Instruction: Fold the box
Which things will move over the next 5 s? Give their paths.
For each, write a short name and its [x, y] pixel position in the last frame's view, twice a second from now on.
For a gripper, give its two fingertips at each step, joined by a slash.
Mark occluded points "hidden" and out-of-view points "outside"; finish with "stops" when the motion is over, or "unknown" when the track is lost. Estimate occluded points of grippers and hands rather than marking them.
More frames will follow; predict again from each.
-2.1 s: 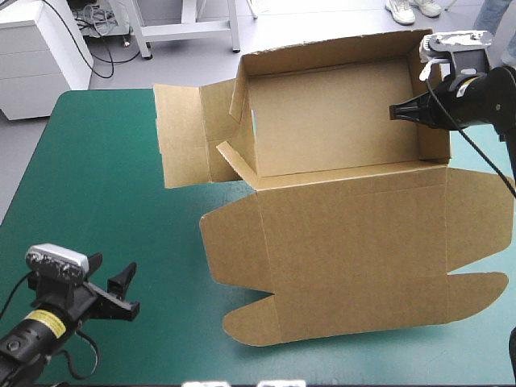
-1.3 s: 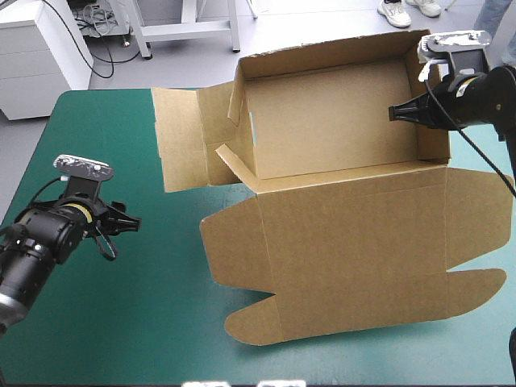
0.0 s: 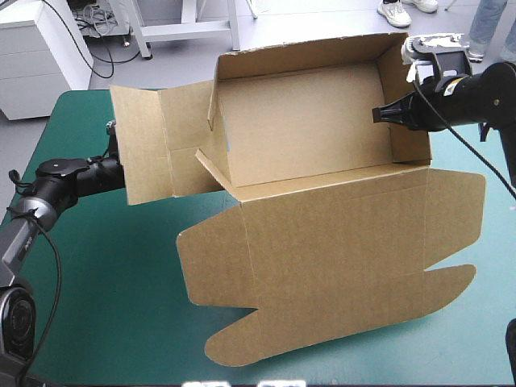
brown cardboard box: [309, 193] [317, 212] [316, 233] [311, 243] [301, 236] [280, 243] [266, 250] [268, 250] [273, 252] stops
left gripper: [163, 166]/[164, 173] [191, 164]/[191, 171] [206, 165]/[206, 171] [213, 168]/[213, 174] [211, 174]/[211, 179] [198, 175]/[201, 178] [191, 176]/[196, 177] [195, 178]/[204, 179] [196, 172]/[217, 175] [192, 136]/[209, 145] [176, 125]/[192, 139]
right gripper: [397, 109]/[406, 107] [376, 127]/[383, 125] [360, 145]/[367, 143] [345, 153]/[353, 150] [333, 145]/[341, 142] [321, 158]/[327, 156] [314, 171]/[320, 170] [313, 175]/[323, 173] [308, 169]/[329, 165] [315, 148]/[331, 145] [320, 134]/[334, 132]

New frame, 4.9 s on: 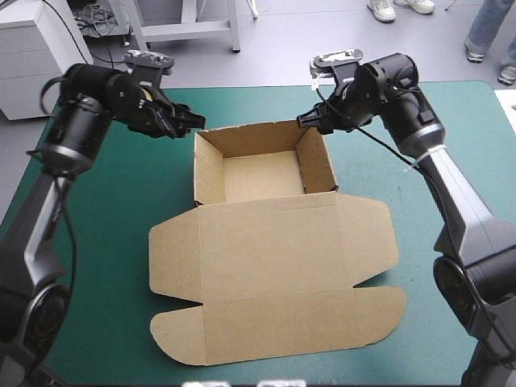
brown cardboard box: [273, 252] [273, 252] [273, 252] [276, 251] [301, 247] [381, 231] [458, 216] stops
left gripper: [188, 108]/[202, 123] [141, 177]/[161, 189] [104, 243]/[125, 252] [110, 286]/[118, 288] [113, 292]/[120, 295] stops
right gripper: [321, 131]/[333, 131] [317, 140]/[337, 138] [315, 151]/[339, 148] [320, 166]/[331, 163] [324, 164]/[331, 162] outside outside outside [466, 98]/[496, 97] [427, 167]/[464, 157] [420, 263]/[454, 253]

